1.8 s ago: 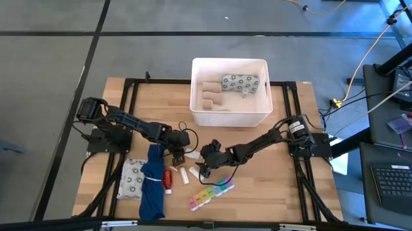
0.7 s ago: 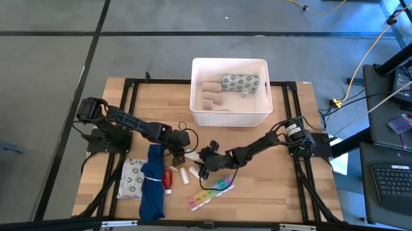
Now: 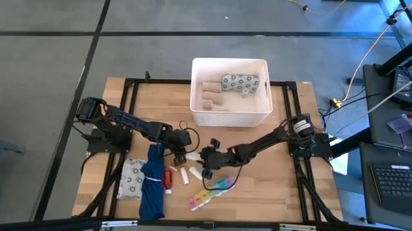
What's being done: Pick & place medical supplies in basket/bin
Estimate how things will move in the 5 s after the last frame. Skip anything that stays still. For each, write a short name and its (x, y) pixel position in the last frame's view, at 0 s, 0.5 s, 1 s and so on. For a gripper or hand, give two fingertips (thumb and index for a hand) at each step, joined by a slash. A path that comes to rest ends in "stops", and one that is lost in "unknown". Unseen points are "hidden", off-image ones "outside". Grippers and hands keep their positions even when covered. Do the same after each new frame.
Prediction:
white gauze roll: (194, 157) (207, 139) (226, 88) hidden (217, 93) (217, 104) (216, 108) stops
robot's left gripper: (187, 153)/(187, 153) (196, 142)/(196, 142) (184, 124)/(184, 124) (184, 109)/(184, 110) (183, 99)/(183, 99) stops
robot's right gripper: (197, 161)/(199, 155) (209, 145)/(210, 139) (227, 96)/(230, 91) (224, 80)/(228, 76) (221, 99)/(225, 97) (219, 110)/(223, 108) (219, 114)/(224, 111) (218, 113)/(223, 111) (215, 112)/(219, 109) (212, 112)/(219, 108) (209, 111)/(217, 106)

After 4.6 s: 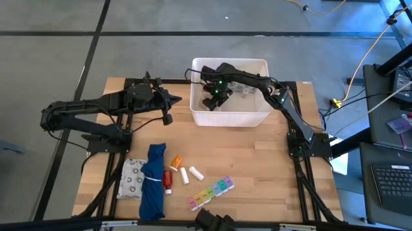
robot's left gripper: (182, 98)/(182, 98) (182, 98)/(182, 98) (182, 97)/(182, 98) (184, 103)/(184, 106) (194, 139)/(194, 145) (183, 155)/(185, 162) (176, 161)/(179, 166) (177, 161)/(181, 165) (176, 163)/(180, 167) (170, 164)/(178, 171) (172, 162)/(180, 169)
robot's right gripper: (211, 112)/(218, 107) (208, 110)/(216, 105) (201, 95)/(209, 90) (204, 89)/(211, 79) (210, 132)/(210, 115) (217, 157)/(218, 141) (218, 164)/(221, 148) stops

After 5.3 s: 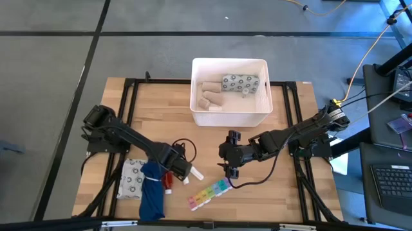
orange pill bottle: hidden hidden hidden hidden (188, 128) (188, 118) (190, 110) (191, 111) (190, 112) (191, 109) (188, 104)
robot's left gripper: (171, 163)/(179, 170) (169, 165)/(177, 171) (171, 163)/(178, 168) (187, 149)/(192, 156) (184, 126)/(188, 135) (185, 110)/(187, 118) (188, 103)/(190, 111) (189, 103)/(190, 111) (188, 105)/(191, 114) (178, 109)/(183, 120) (176, 109)/(180, 119)
robot's right gripper: (218, 164)/(219, 148) (218, 164)/(219, 148) (218, 164)/(219, 148) (215, 164)/(217, 149) (206, 155)/(208, 138) (196, 132)/(200, 119) (192, 119)/(199, 108) (192, 116)/(197, 108) (193, 117)/(196, 111) (193, 115)/(197, 109) (191, 111)/(194, 103)

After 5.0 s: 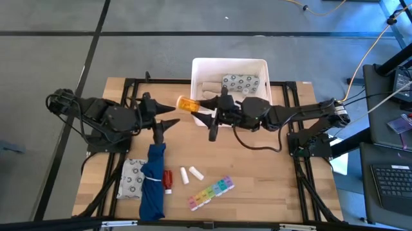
orange pill bottle: (188, 104) (185, 107) (185, 110) (185, 112) (185, 119) (185, 121) (185, 124) (185, 124) (194, 109) (204, 96) hidden
robot's left gripper: (176, 109)/(180, 119) (182, 112)/(185, 125) (183, 113)/(186, 123) (184, 112)/(186, 123) (187, 116)/(186, 130) (187, 117)/(186, 130) (187, 120)/(186, 131) (187, 120)/(186, 131) (190, 108)/(191, 116) (206, 92)/(208, 98) (210, 86)/(213, 93)
robot's right gripper: (191, 111)/(194, 103) (190, 114)/(192, 105) (190, 118)/(191, 108) (190, 119)/(190, 110) (190, 126)/(190, 116) (191, 129)/(190, 119) (191, 130)/(190, 120) (191, 133)/(190, 121) (204, 130)/(207, 115) (223, 124)/(229, 112) (225, 124)/(232, 113)

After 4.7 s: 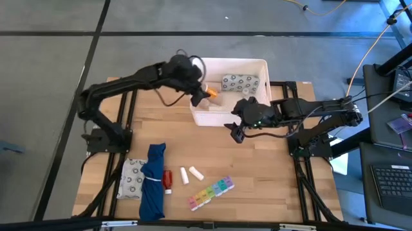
orange pill bottle: (209, 92) hidden hidden hidden hidden hidden (204, 110) hidden hidden hidden (204, 110)
robot's left gripper: (208, 90)/(210, 96) (210, 90)/(213, 97) (210, 98)/(212, 105) (209, 102)/(210, 109) (210, 102)/(212, 109) (209, 102)/(212, 109) (209, 101)/(212, 110) (218, 76)/(222, 86) (211, 89)/(215, 101) (195, 130)/(199, 142) (192, 138)/(196, 149)
robot's right gripper: (224, 125)/(231, 114) (229, 125)/(237, 115) (230, 125)/(238, 115) (229, 125)/(238, 115) (229, 125)/(238, 115) (229, 127)/(238, 117) (229, 127)/(237, 117) (229, 127)/(237, 117) (219, 149)/(223, 135) (205, 175)/(207, 162) (197, 183)/(199, 171)

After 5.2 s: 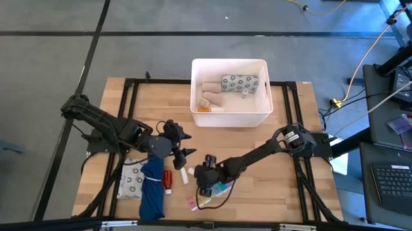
slim white roll: (196, 173) (197, 168) (199, 150) (204, 114) (207, 85) hidden hidden hidden (215, 90) stops
human hand: outside outside outside outside outside (227, 220)/(232, 217) (228, 224)/(232, 218) (230, 228)/(232, 219) outside outside outside
robot's left gripper: (192, 138)/(196, 149) (192, 143)/(195, 156) (189, 154)/(189, 166) (187, 153)/(186, 166) (186, 153)/(185, 166) (186, 153)/(185, 166) (186, 152)/(185, 166) (186, 147)/(185, 161) (185, 164)/(182, 176) (185, 171)/(179, 178) (183, 171)/(180, 175)
robot's right gripper: (197, 181)/(199, 172) (197, 173)/(197, 171) (202, 157)/(202, 156) (209, 110)/(210, 108) (210, 85)/(210, 84) (209, 83)/(209, 81) (209, 85)/(210, 80) (209, 82)/(212, 72) (210, 94)/(215, 83) (220, 122)/(221, 109) (225, 147)/(224, 132)

